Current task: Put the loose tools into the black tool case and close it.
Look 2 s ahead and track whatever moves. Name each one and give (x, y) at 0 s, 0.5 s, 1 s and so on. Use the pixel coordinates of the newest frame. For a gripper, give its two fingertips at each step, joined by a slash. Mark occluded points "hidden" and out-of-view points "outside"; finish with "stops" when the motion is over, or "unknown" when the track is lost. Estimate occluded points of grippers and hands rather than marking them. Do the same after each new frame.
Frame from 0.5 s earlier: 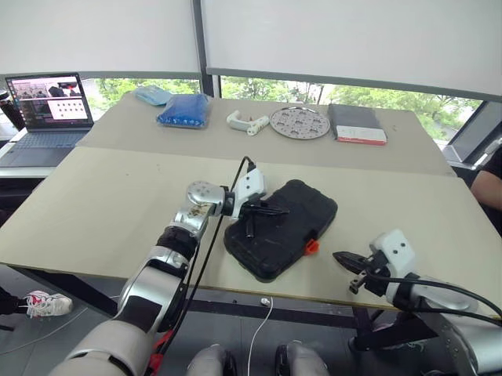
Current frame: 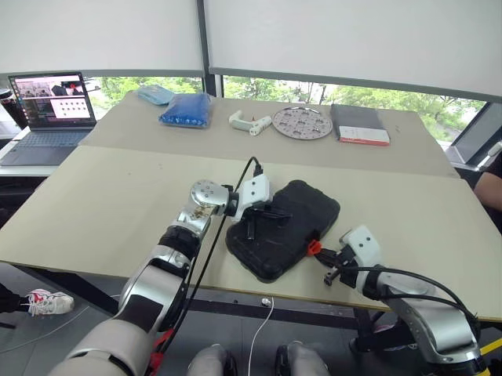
black tool case: (283, 230) (278, 230) (278, 231) (274, 230) (269, 228)
right gripper: (314, 250)/(313, 253) (307, 233)/(307, 236) (325, 240)/(325, 242) (311, 243)/(310, 245) (305, 235)/(304, 237)

